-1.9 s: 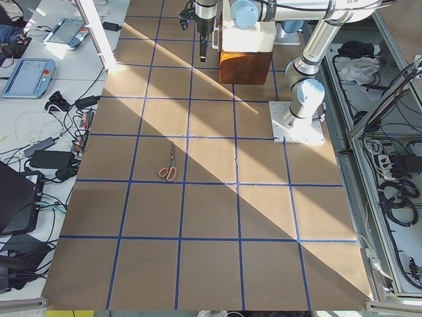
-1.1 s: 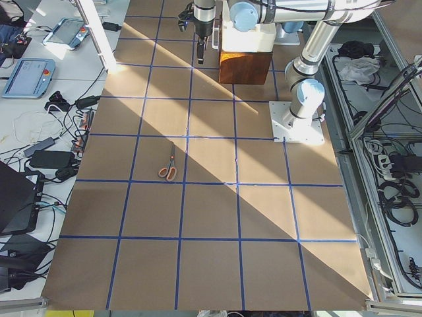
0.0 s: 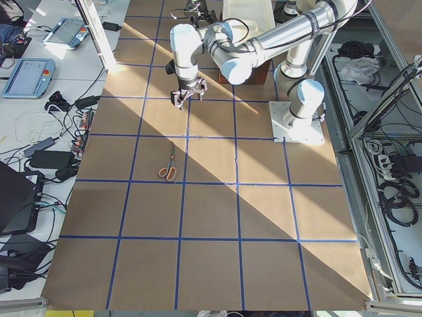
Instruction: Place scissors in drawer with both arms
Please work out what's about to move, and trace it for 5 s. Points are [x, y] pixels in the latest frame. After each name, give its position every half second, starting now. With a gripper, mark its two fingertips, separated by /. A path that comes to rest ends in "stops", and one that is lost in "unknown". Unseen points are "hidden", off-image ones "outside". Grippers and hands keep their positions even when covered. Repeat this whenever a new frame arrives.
orange-handled scissors: [169, 166] [169, 166] [169, 166] [169, 166] [169, 166] [169, 166] [169, 167] [168, 168] [164, 157] [160, 143] [157, 127]
robot's left gripper: [182, 110]/[199, 100] [172, 132]/[191, 127] [164, 149]/[184, 148] [163, 157]/[182, 158] [163, 160]/[181, 162] [164, 161]/[181, 163] [166, 162]/[179, 164] [167, 164]/[174, 165] [164, 159]/[171, 160] [158, 142]/[166, 144] [156, 124]/[164, 126]
robot's right gripper: [213, 32]/[200, 32] [210, 35]/[196, 36] [211, 35]/[196, 38] [214, 38]/[199, 41] [216, 39]/[201, 42] [218, 40]/[203, 43] [217, 41]/[203, 44] [215, 41]/[201, 44] [214, 41]/[199, 44] [211, 42]/[197, 44] [209, 43]/[194, 45]

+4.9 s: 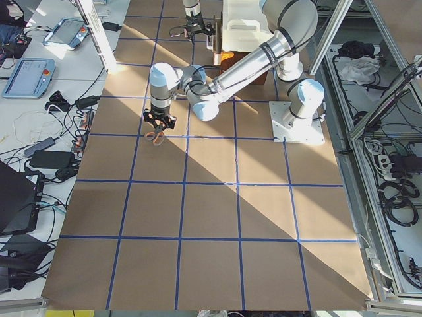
orange-handled scissors: [157, 132] [158, 113] [160, 99] [161, 94] [163, 88] [168, 81] [174, 75] [180, 70] [183, 66] [186, 61] [191, 55]
wooden drawer with white handle: [229, 44] [224, 44] [220, 44] [216, 44] [213, 44] [209, 44] [206, 44] stops
robot's left gripper: [157, 129]/[164, 131] [156, 109]/[163, 112] [158, 97]/[166, 99] [160, 90]/[167, 91] [161, 88]/[169, 90] [166, 80]/[173, 82] [173, 72]/[180, 73] [179, 69]/[186, 70] [181, 67]/[188, 67] [184, 63]/[191, 64] [190, 55]/[197, 55]
robot's right gripper: [210, 43]/[195, 45] [205, 44]/[190, 46] [201, 45]/[186, 46] [197, 42]/[182, 44] [191, 42]/[177, 43] [188, 44]/[173, 45] [186, 44]/[171, 45] [184, 46]/[170, 46] [184, 44]/[169, 45] [187, 35]/[172, 35] [192, 14]/[178, 14]

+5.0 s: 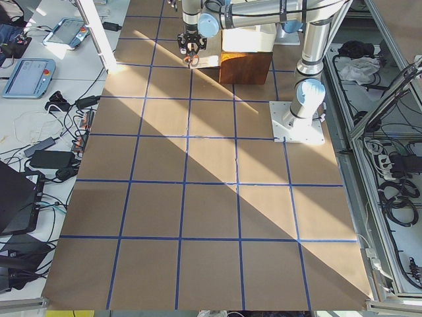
orange-handled scissors: [191, 55] [198, 50] [205, 45] [208, 45] [208, 47] [207, 49] stops
robot's left gripper: [190, 55]/[197, 55] [199, 46]/[206, 46] [204, 43]/[210, 43] [205, 44]/[211, 44] [205, 44]/[211, 44] [201, 40]/[214, 39] [199, 27]/[211, 23] [190, 31]/[200, 21] [190, 47]/[193, 34] [188, 56]/[190, 42] [193, 59]/[194, 45]
robot's right gripper: [192, 13]/[178, 13] outside outside outside stops

